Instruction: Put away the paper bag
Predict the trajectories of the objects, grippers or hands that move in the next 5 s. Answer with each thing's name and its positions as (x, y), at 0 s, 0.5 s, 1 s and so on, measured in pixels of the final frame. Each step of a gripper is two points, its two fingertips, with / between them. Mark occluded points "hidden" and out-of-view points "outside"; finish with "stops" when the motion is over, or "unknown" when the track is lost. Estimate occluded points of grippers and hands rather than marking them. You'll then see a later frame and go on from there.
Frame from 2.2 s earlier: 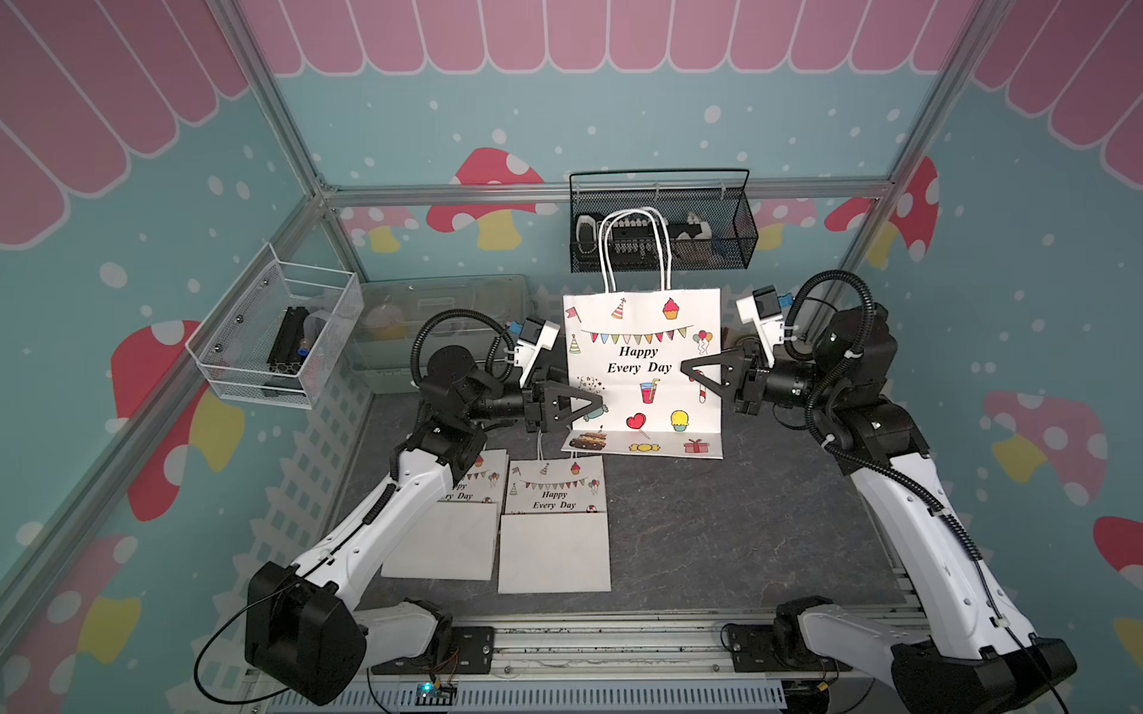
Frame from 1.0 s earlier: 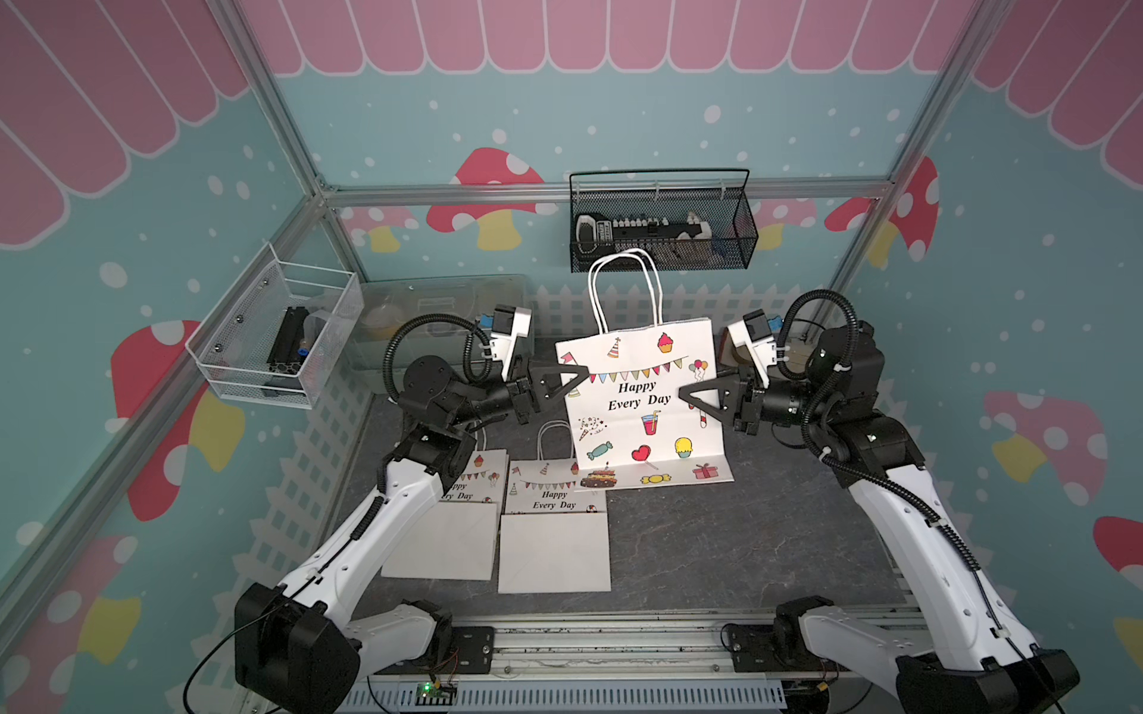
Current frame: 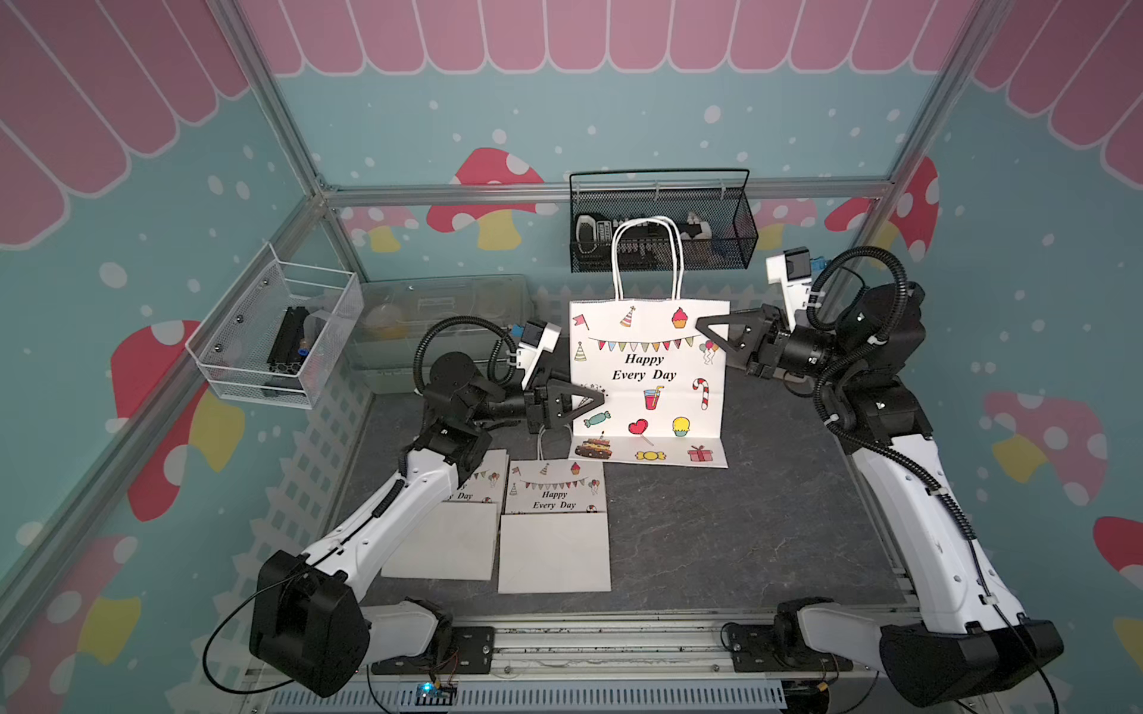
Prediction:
white printed paper bag: (648, 378) (648, 367) (646, 357) stops
robot's left gripper: (603, 392)/(602, 400) (601, 388)/(601, 389) (603, 387)/(602, 388) (607, 395)/(606, 405) (607, 397)/(607, 398) (599, 379)/(599, 379) (592, 368)/(592, 368) (590, 365)/(589, 365) (598, 371)/(598, 371) (601, 376)/(601, 377) (602, 373)/(597, 381)
robot's right gripper: (698, 322)/(699, 322) (695, 370)/(696, 355) (692, 383)/(692, 383) (692, 377)/(692, 376) (697, 393)/(696, 382) (698, 418)/(698, 387) (685, 436)/(687, 400) (685, 435)/(689, 399) (679, 404)/(689, 385) (686, 384)/(689, 380) (685, 384)/(686, 383)

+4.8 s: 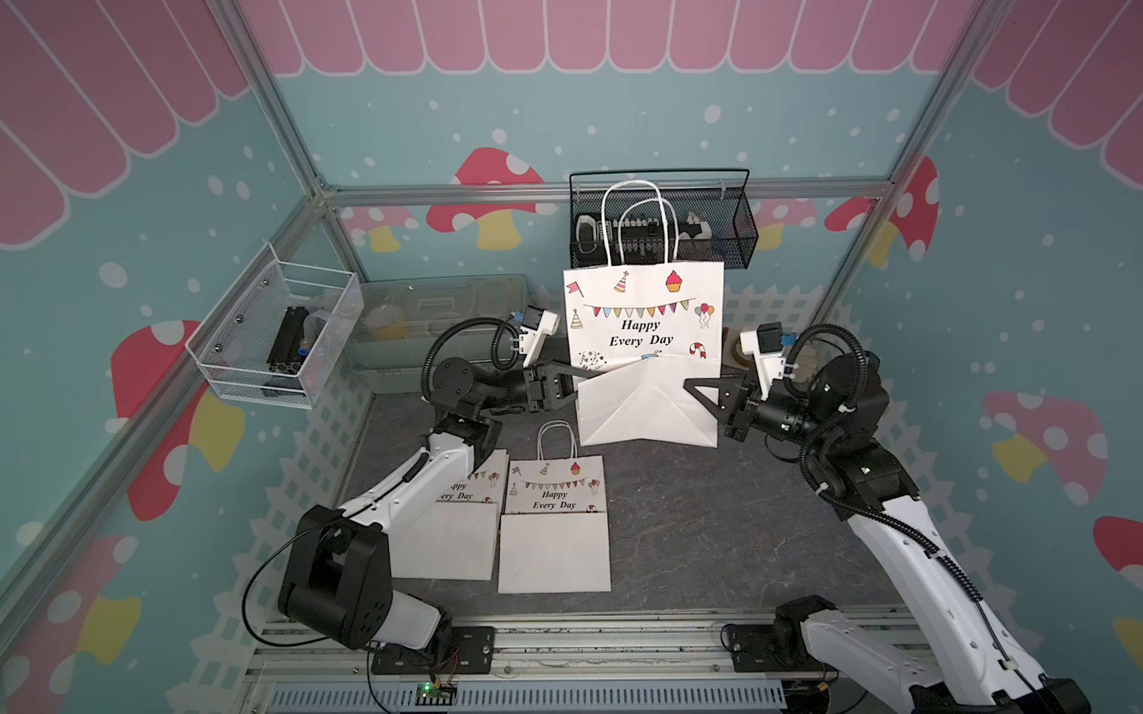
robot's left gripper: (604, 376)/(601, 381) (569, 356)/(568, 371) (584, 374)/(590, 395) (602, 376)/(606, 396) (596, 369)/(598, 389) (599, 375)/(595, 392) (598, 389)/(598, 392) (599, 391)/(599, 392) (599, 391)/(599, 392) (608, 385)/(609, 396) (608, 376)/(610, 385)

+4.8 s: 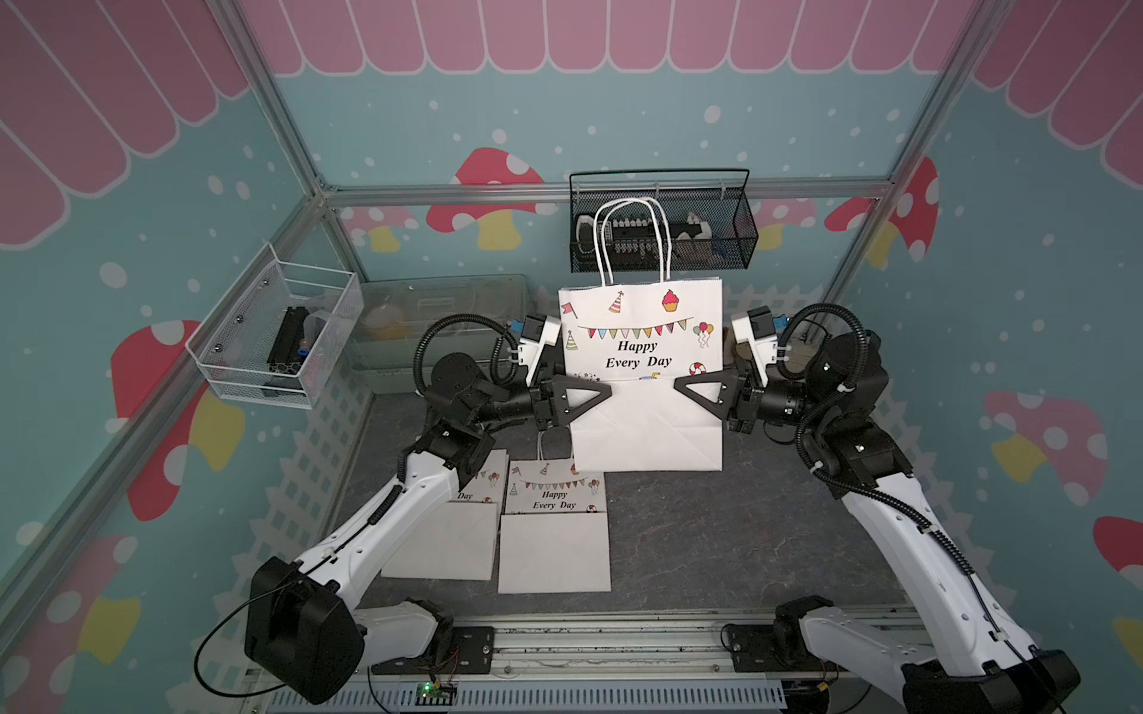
white printed paper bag: (643, 371) (650, 369) (650, 373) (650, 376) (652, 385) (678, 424) (680, 473) (672, 499) (672, 502) stops
robot's left gripper: (609, 381)/(610, 391) (607, 372)/(608, 378) (606, 372)/(606, 373) (608, 374)/(608, 375) (605, 369)/(612, 387) (544, 369)/(577, 384) (541, 384)/(577, 395) stops
robot's right gripper: (676, 383)/(676, 382) (681, 380)/(681, 379) (681, 384)/(681, 383) (675, 384)/(677, 372) (676, 385)/(676, 384) (697, 422)/(698, 422) (691, 470)/(691, 469) (682, 494)/(682, 494) (685, 493)/(687, 494) stops

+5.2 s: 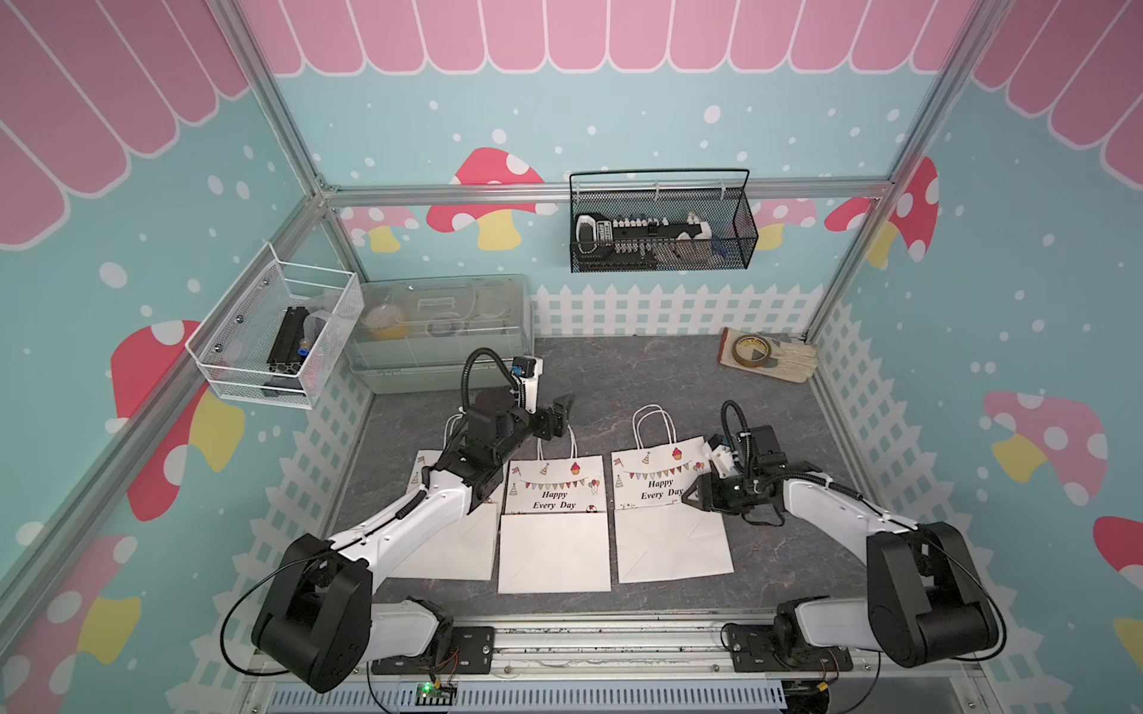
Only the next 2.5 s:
robot's left gripper: (537, 385)/(573, 395) (525, 383)/(563, 392) (445, 418)/(488, 418) (430, 417)/(474, 414) (444, 433)/(488, 431) (444, 426)/(488, 424)
robot's right gripper: (682, 498)/(697, 501) (693, 480)/(727, 482) (729, 419)/(778, 416) (740, 445)/(787, 446) (743, 436)/(790, 440) (742, 434)/(789, 437)

